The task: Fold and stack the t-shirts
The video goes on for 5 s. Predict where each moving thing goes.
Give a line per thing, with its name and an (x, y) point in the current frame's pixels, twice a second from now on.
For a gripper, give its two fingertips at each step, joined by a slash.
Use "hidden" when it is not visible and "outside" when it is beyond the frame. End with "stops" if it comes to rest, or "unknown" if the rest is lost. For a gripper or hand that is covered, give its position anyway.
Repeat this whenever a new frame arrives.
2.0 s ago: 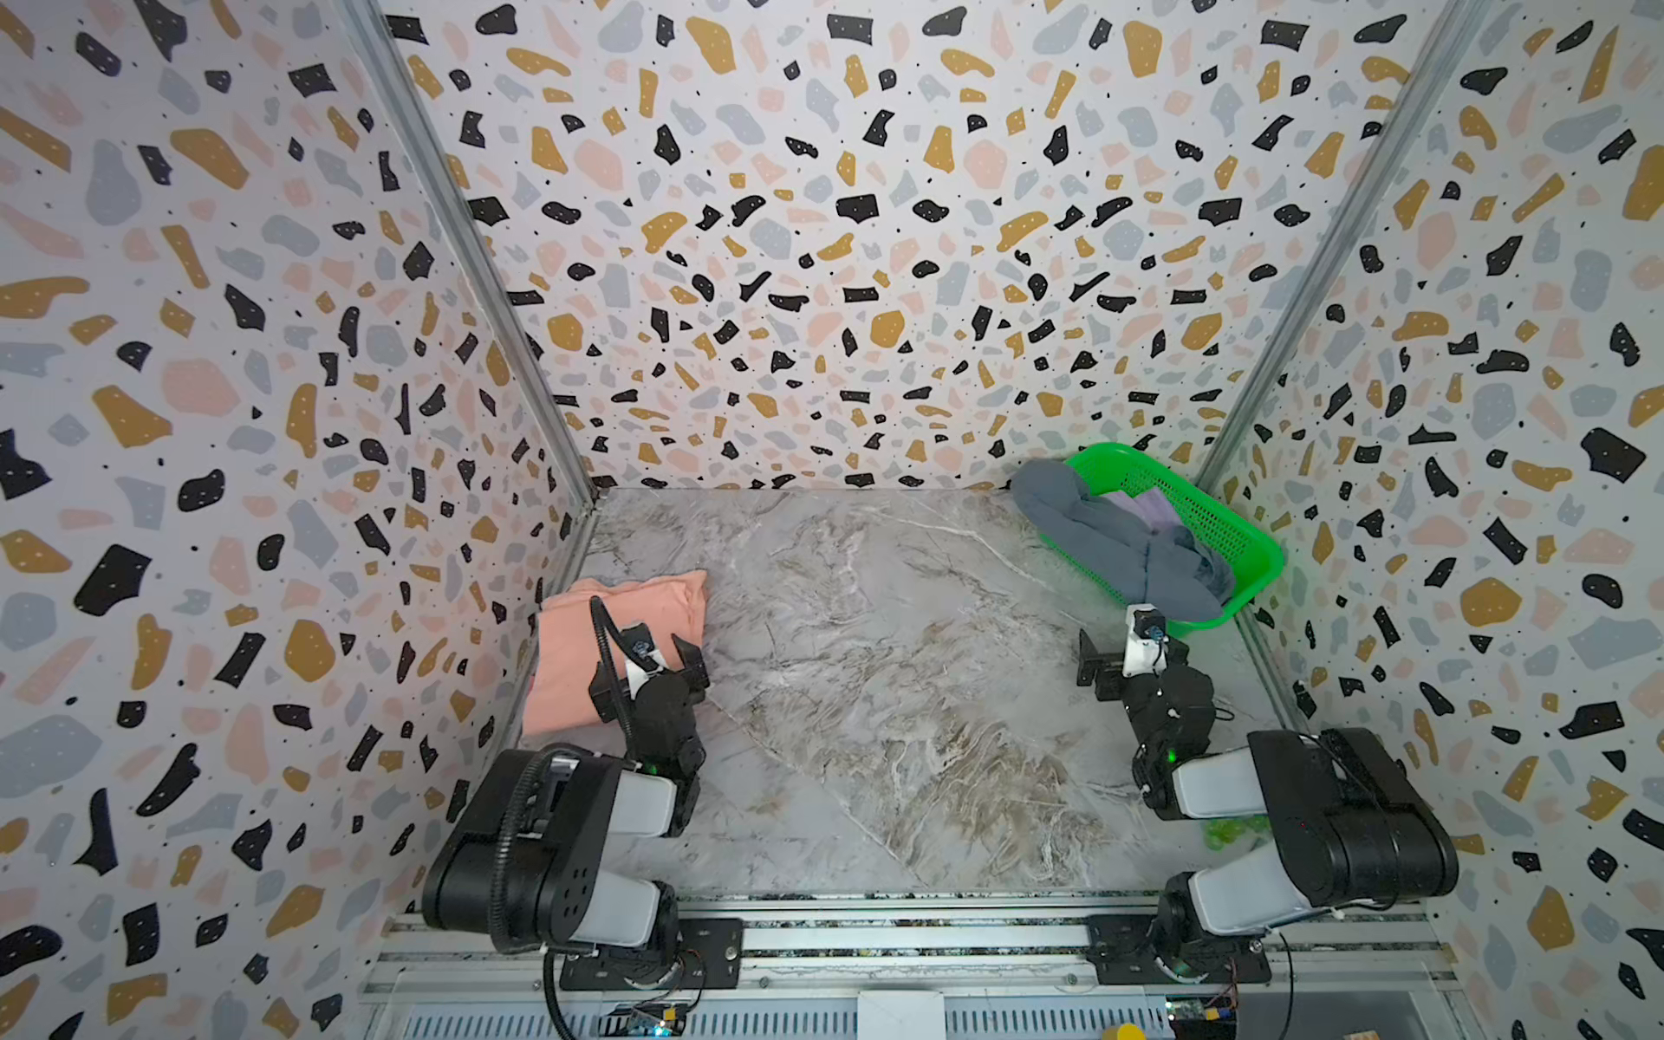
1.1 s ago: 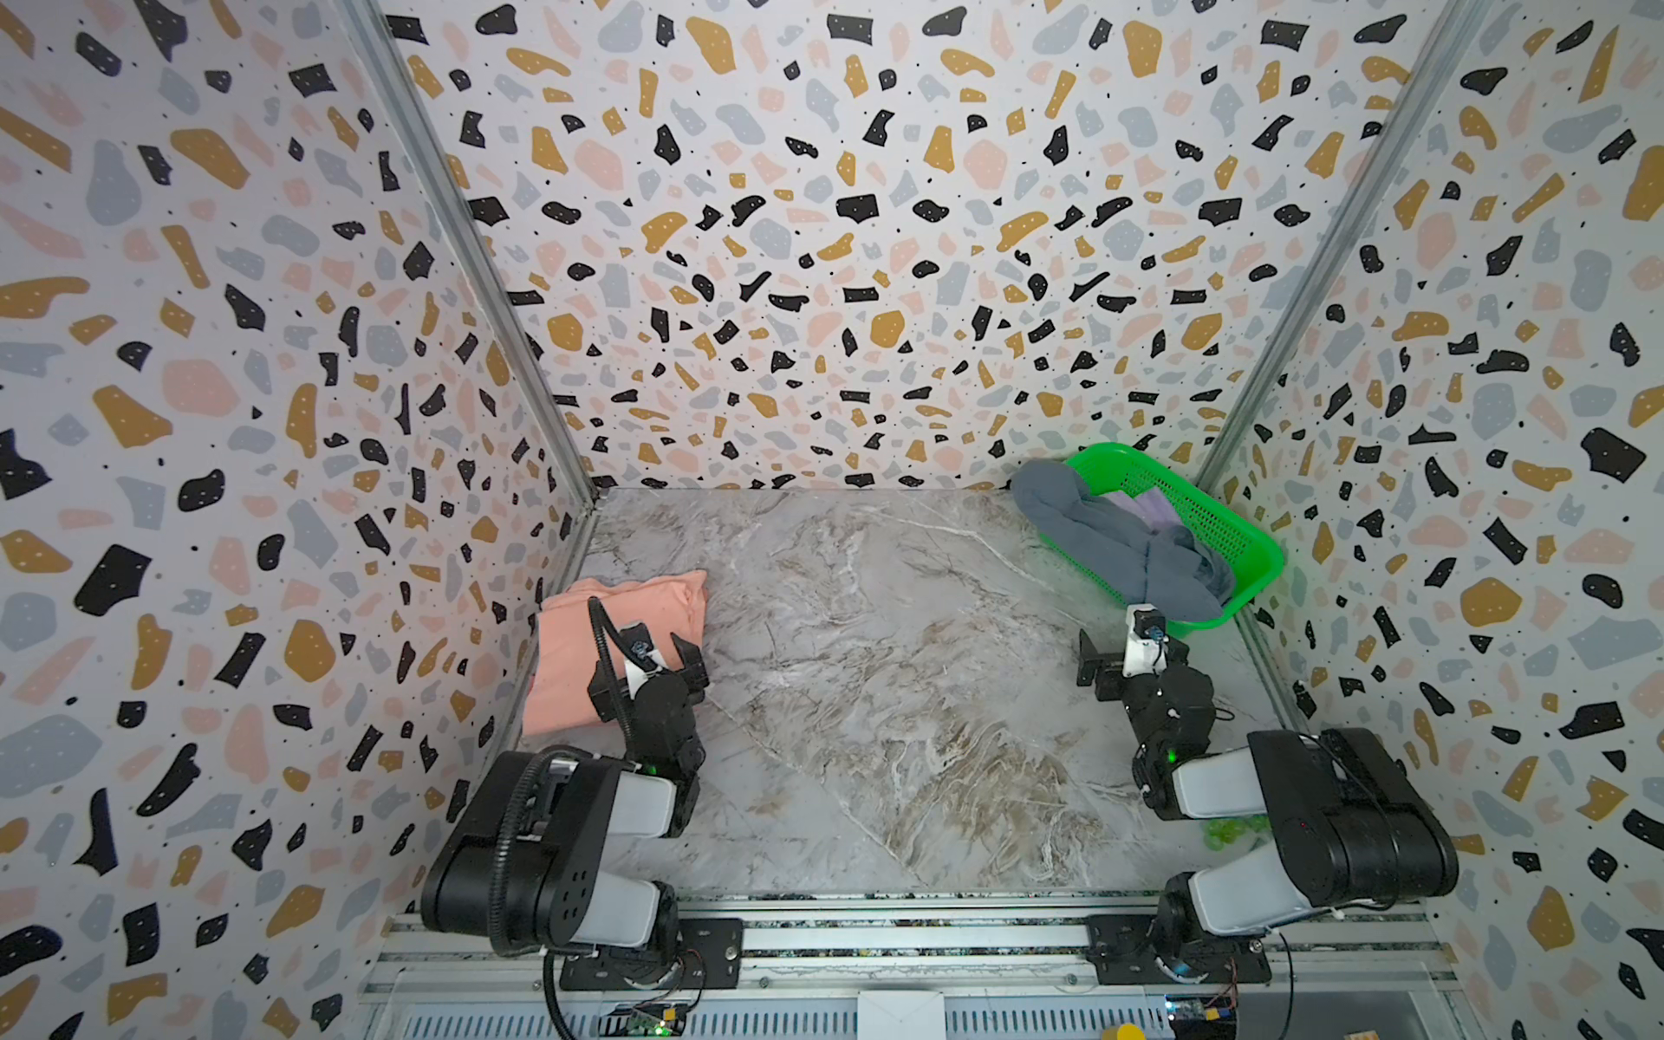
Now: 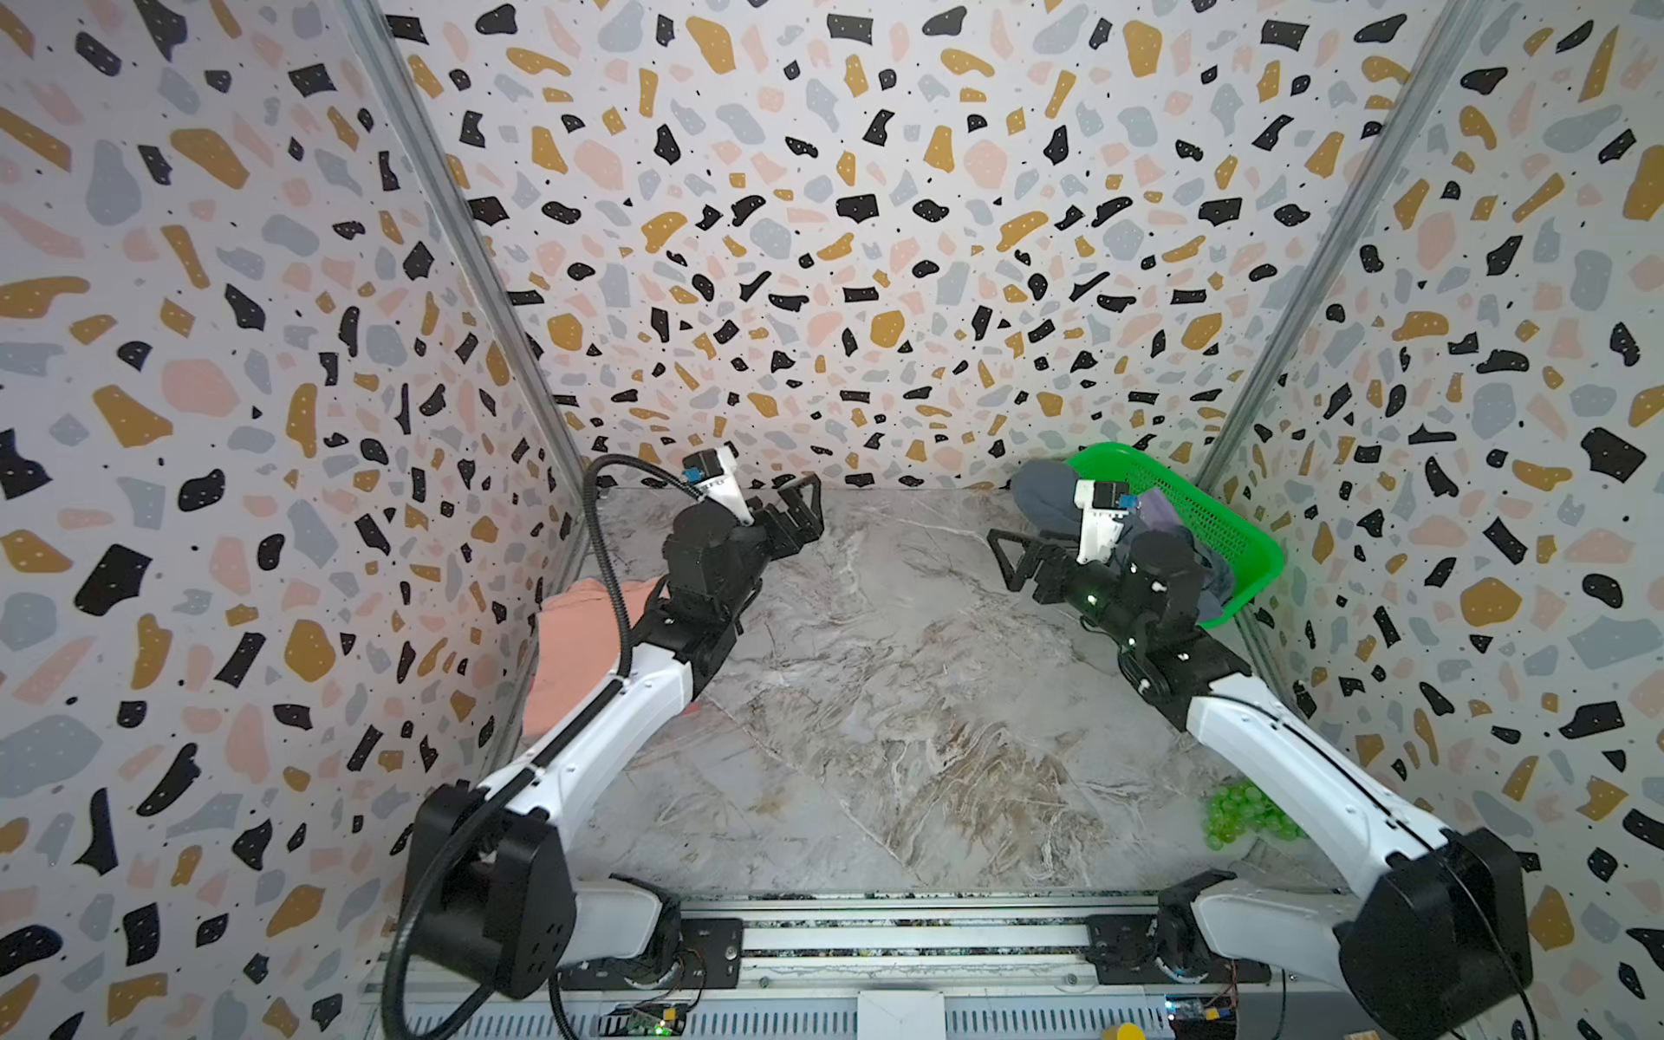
grey t-shirt: (1121, 543) (1121, 543) (1121, 543) (1121, 541) (1125, 537) (1086, 507) (915, 510) (941, 731) stops
left gripper: (770, 486)/(816, 476) (809, 476)/(837, 473) (803, 486)/(824, 484) (803, 484)/(824, 481) (803, 482)/(824, 479) (802, 474)/(826, 470) (793, 463)/(819, 455) (728, 502)/(759, 497) (764, 533)/(785, 533) (770, 624)/(788, 640) (793, 720)/(809, 754)
right gripper: (991, 533)/(1043, 533) (1037, 486)/(1066, 484) (1043, 504)/(1061, 504) (1053, 496)/(1065, 496) (1074, 467)/(1083, 469) (1076, 377)/(1083, 374) (1045, 348)/(1053, 343) (985, 533)/(1019, 520) (902, 723)/(928, 744) (907, 770)/(926, 788) (926, 764)/(936, 775)

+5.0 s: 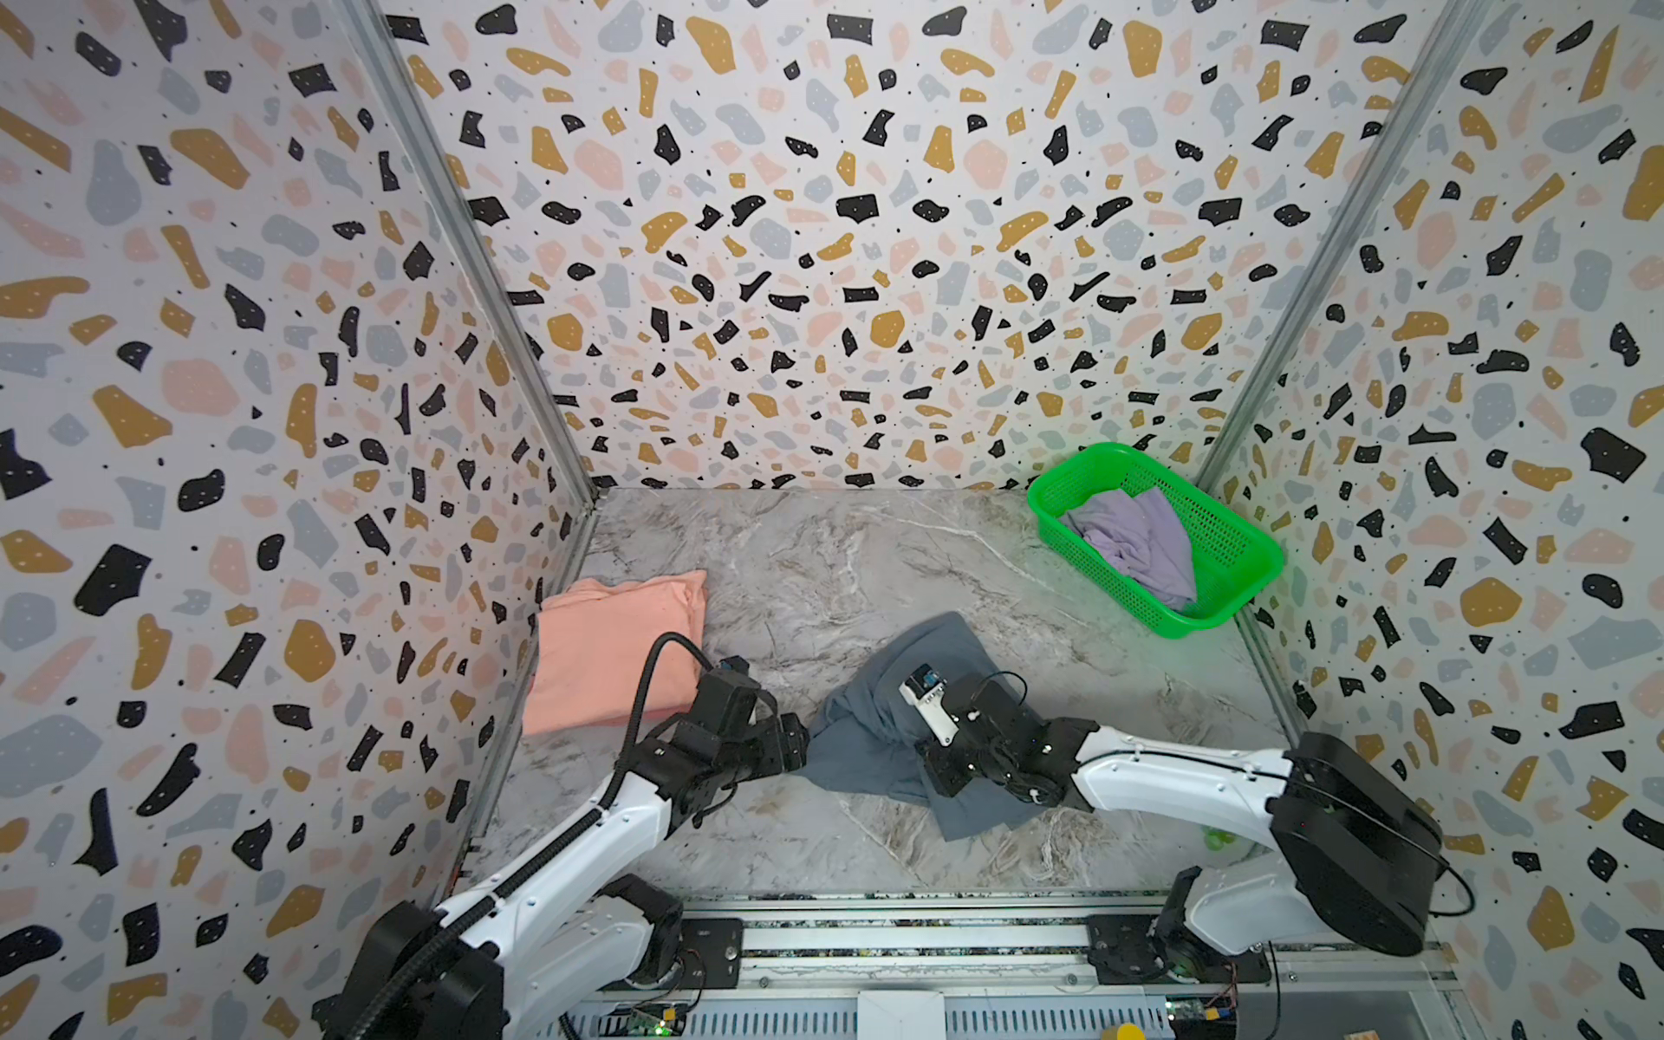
grey t-shirt: (936, 725) (939, 720) (896, 656) (887, 680) (881, 694) (881, 694) (886, 687) (891, 647) (872, 589) (895, 640) (897, 650)
left gripper: (793, 720)/(809, 754) (814, 749)/(816, 762) (763, 585)/(771, 597) (769, 626)/(781, 645) (791, 652)/(805, 679) (806, 681)/(811, 699) (791, 660)/(797, 671) (717, 563)/(726, 573) (641, 464)/(651, 471) (773, 477)/(782, 485) (749, 491)/(775, 499)
right gripper: (926, 764)/(936, 775) (978, 707)/(985, 715) (1012, 574)/(1024, 573) (1033, 587)/(1058, 582) (1031, 625)/(1061, 623) (1004, 707)/(1018, 727) (1023, 656)/(1029, 663) (1097, 545)/(1106, 541) (1147, 483)/(1157, 478) (1069, 512)/(1080, 509) (1032, 549)/(1053, 543)

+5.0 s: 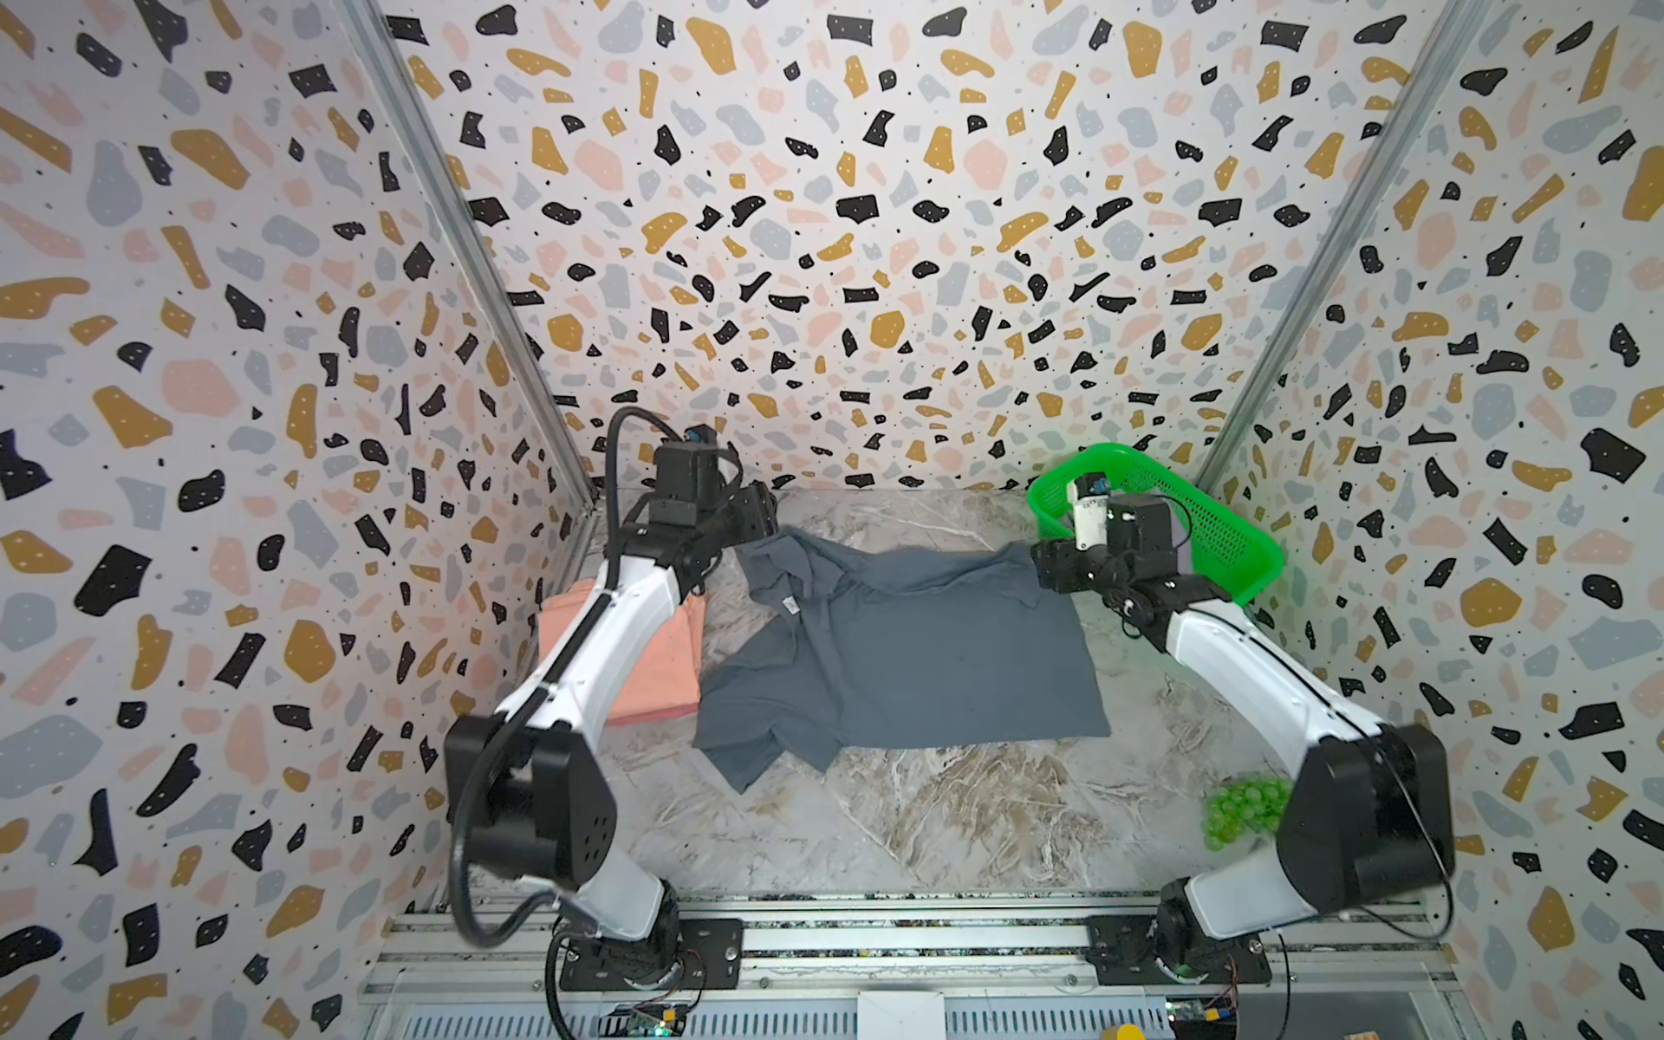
grey t-shirt: (897, 650) (897, 650) (897, 650) (897, 650) (897, 650) (904, 617) (923, 533) (909, 563) (885, 562) (811, 460) (884, 636)
left gripper: (749, 491)/(775, 499) (732, 675)/(755, 710) (757, 744)/(768, 781) (758, 740)/(769, 766) (760, 736)/(768, 752) (710, 660)/(717, 669) (580, 476)/(593, 481) (487, 393)/(500, 400) (624, 323)/(637, 331) (486, 426)/(498, 435) (686, 707)/(694, 718)
right gripper: (1032, 549)/(1053, 543) (1059, 671)/(1081, 651) (1059, 694)/(1078, 666) (1061, 703)/(1076, 679) (1064, 714)/(1074, 697) (1105, 636)/(1113, 625) (1201, 424)/(1212, 419) (1225, 356)/(1237, 350) (1111, 352)/(1121, 349) (1172, 443)/(1182, 437) (1078, 709)/(1086, 700)

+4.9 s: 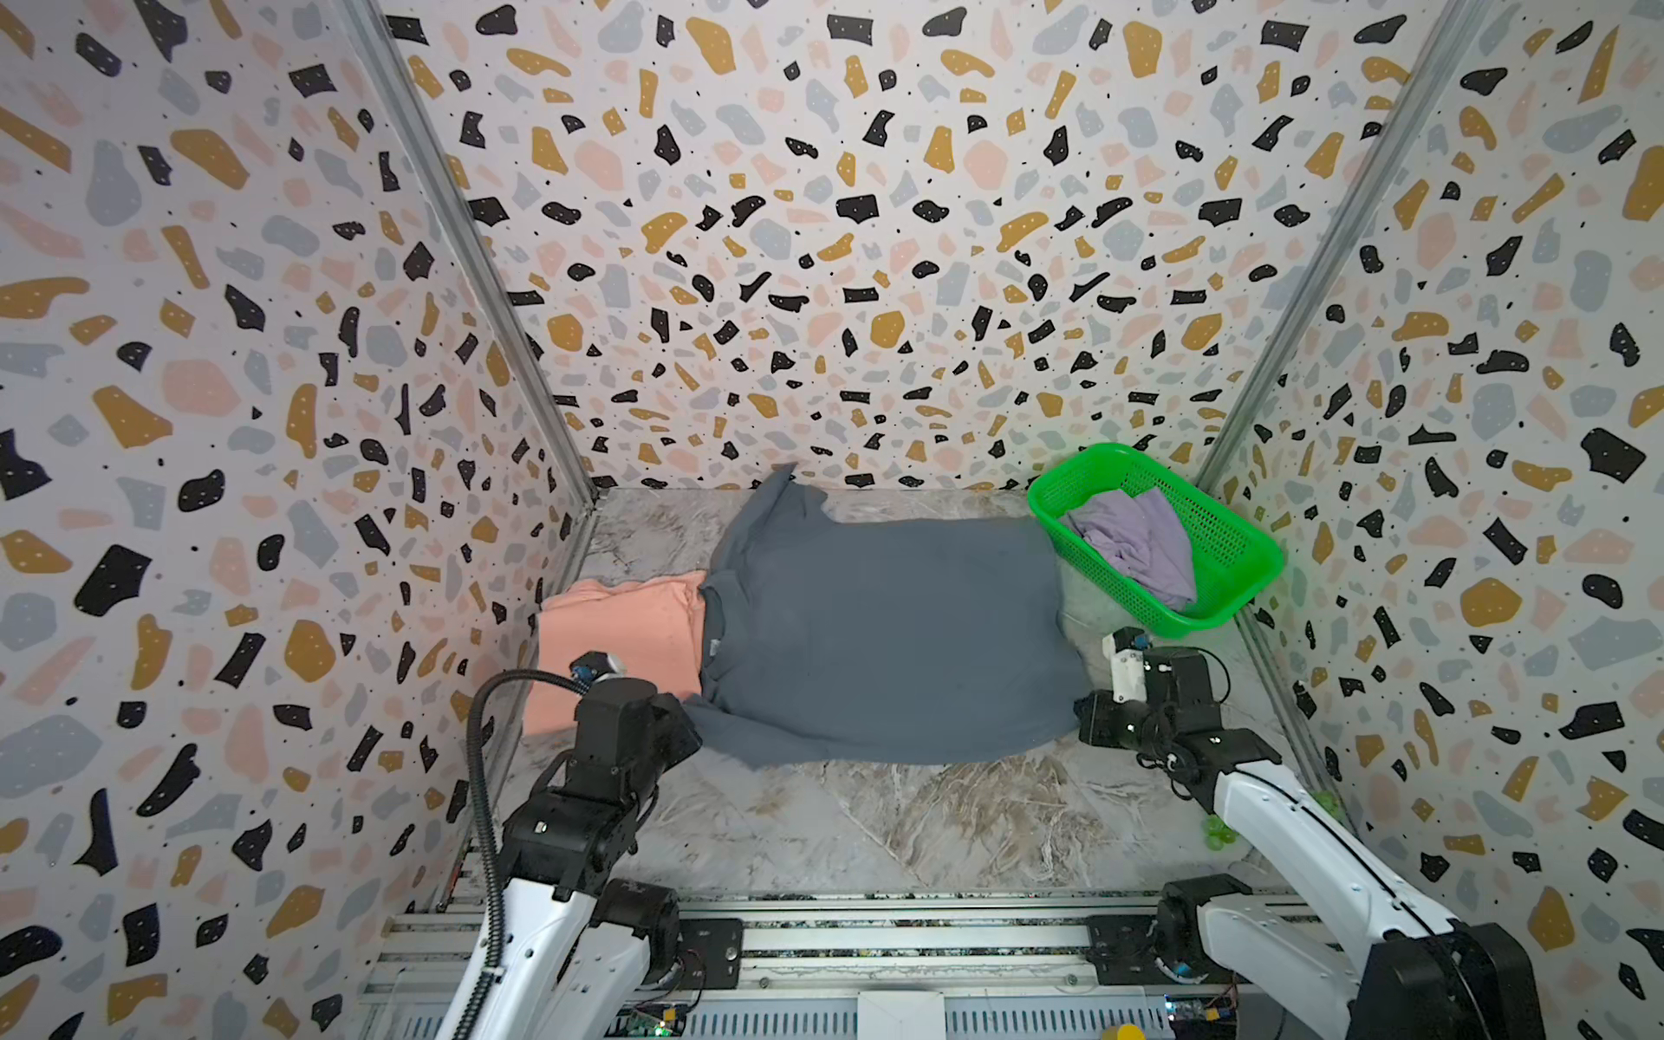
grey t-shirt: (884, 634) (886, 641) (885, 650) (880, 661) (879, 663) (875, 671) stops
left gripper: (684, 707)/(692, 718) (695, 706)/(705, 721) (692, 696)/(705, 721) (718, 719)/(739, 749) (809, 767)/(815, 807) (849, 824)/(850, 852) (888, 783)/(886, 819) (827, 705)/(829, 746) (822, 637)/(832, 673) (816, 554)/(837, 577) (808, 522)/(832, 533)
right gripper: (1076, 707)/(1084, 699) (1085, 715)/(1094, 701) (1089, 712)/(1103, 688) (1077, 682)/(1101, 658) (1049, 691)/(1075, 669) (1045, 702)/(1071, 679) (1049, 705)/(1075, 681) (1045, 718)/(1074, 692) (1056, 705)/(1082, 681) (1009, 564)/(1027, 546) (1021, 518)/(1039, 500)

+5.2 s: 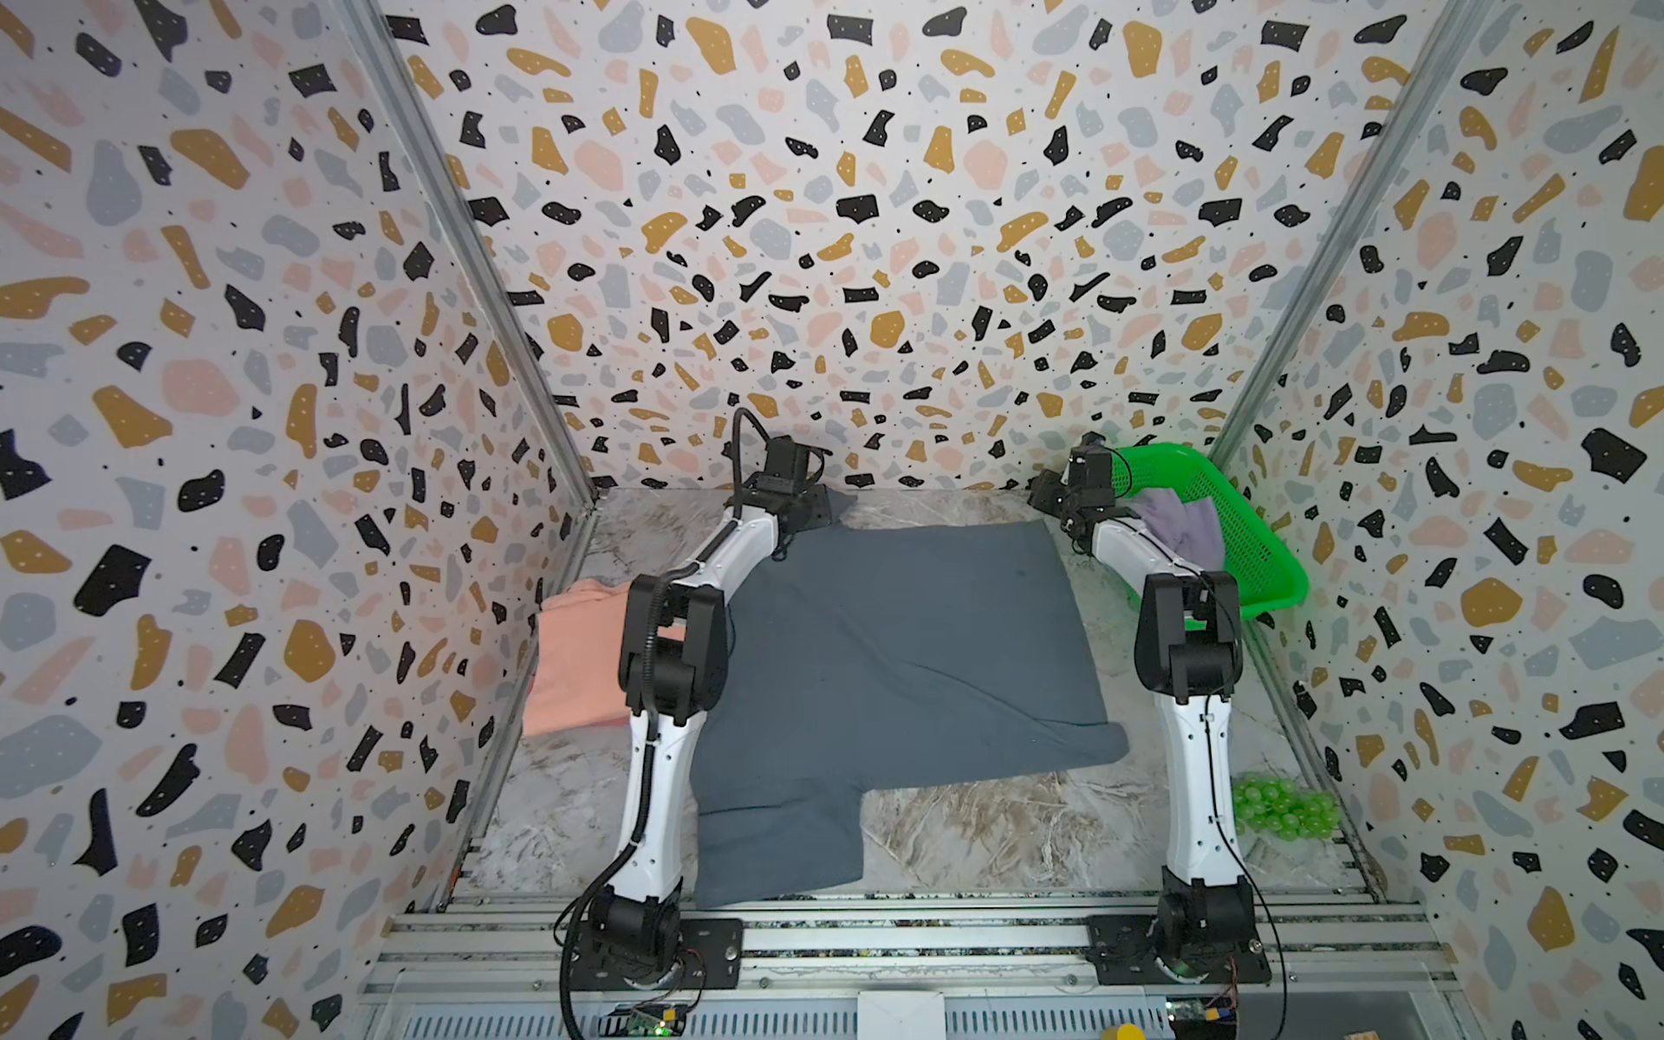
left gripper: (803, 507)/(829, 512) (770, 510)/(790, 515) (772, 547)/(785, 555) (759, 560)/(778, 563) (730, 535)/(760, 529) (724, 551)/(748, 543) (748, 535)/(765, 530) (746, 517)/(757, 512) (738, 426)/(748, 434) (737, 463)/(748, 472) (743, 528)/(759, 546)
right gripper: (1027, 497)/(1045, 478) (1010, 512)/(1024, 494) (1013, 550)/(1023, 533) (1028, 566)/(1039, 547) (1040, 547)/(1053, 524) (1025, 553)/(1040, 530) (1020, 557)/(1029, 538) (1035, 536)/(1040, 525) (1037, 489)/(1045, 482) (1040, 511)/(1047, 502) (1056, 545)/(1066, 531)

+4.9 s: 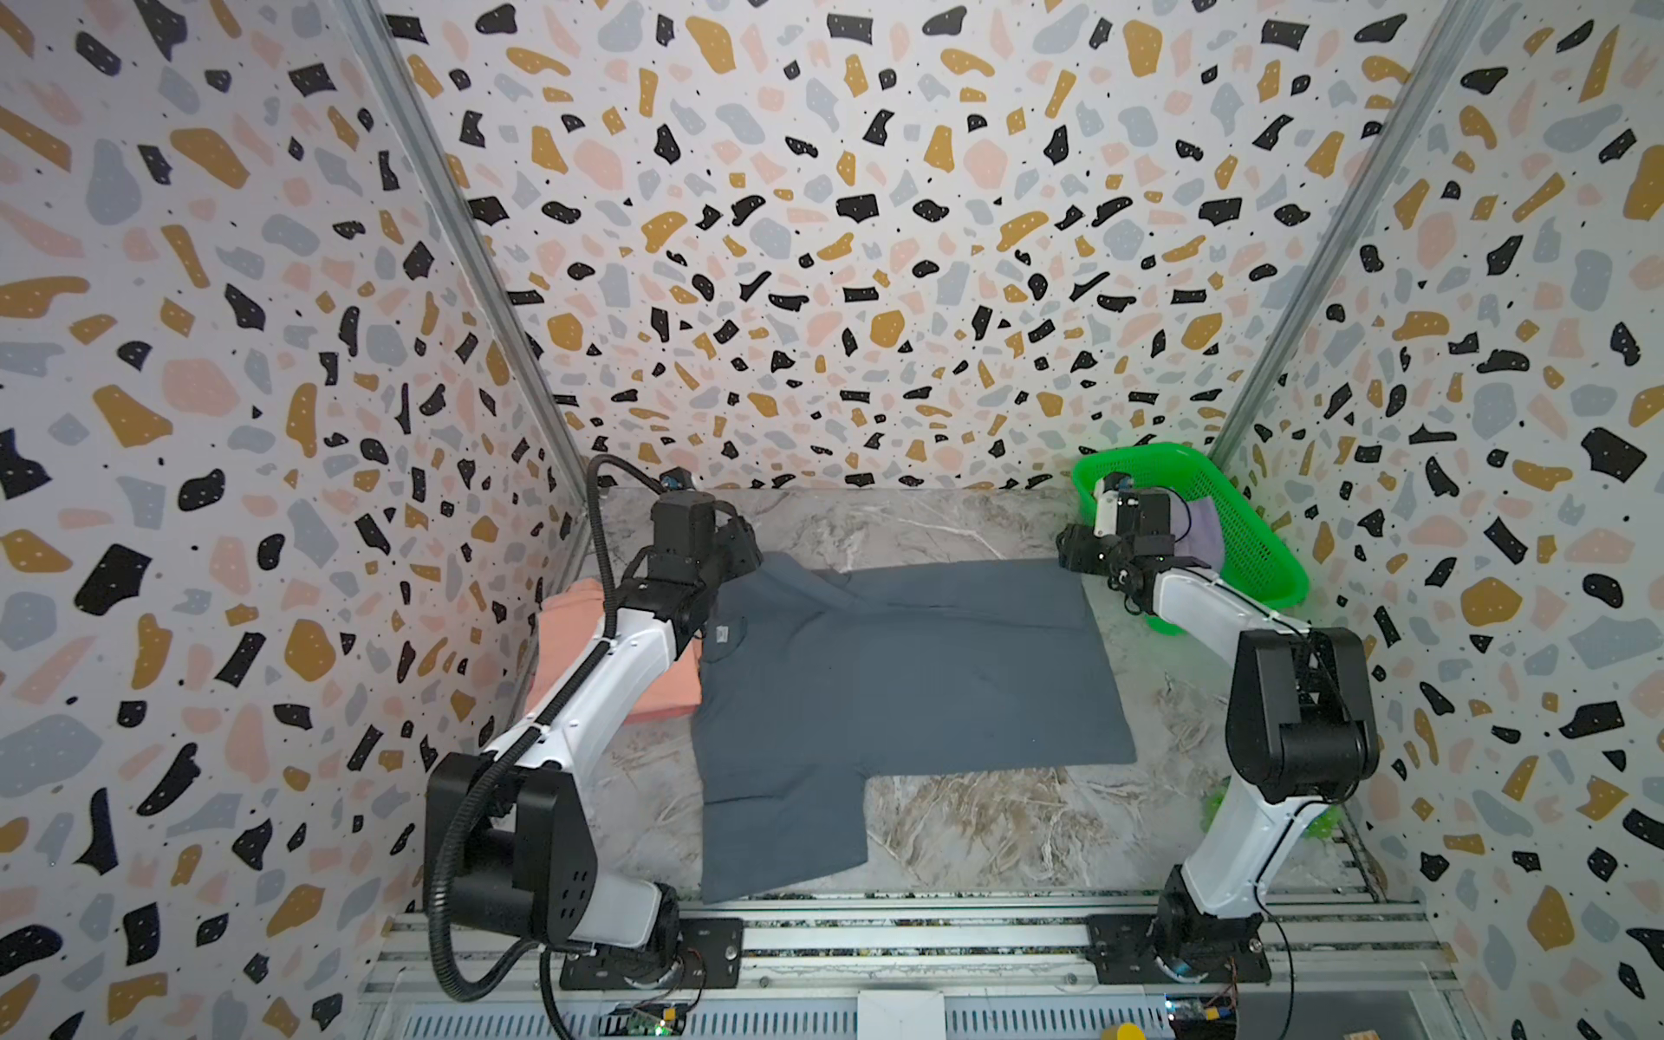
left gripper: (744, 536)/(757, 551) (757, 522)/(783, 542) (818, 579)/(844, 577) (818, 588)/(836, 586) (822, 592)/(837, 589) (830, 600)/(844, 597) (823, 617)/(843, 612) (828, 644)/(845, 641) (813, 664)/(830, 663) (821, 625)/(844, 620) (809, 668)/(829, 663)
right gripper: (1058, 546)/(1066, 536) (1039, 549)/(1055, 526) (996, 580)/(1014, 559) (995, 582)/(1011, 562) (1007, 583)/(1023, 563) (1015, 588)/(1030, 568) (1016, 601)/(1032, 581) stops

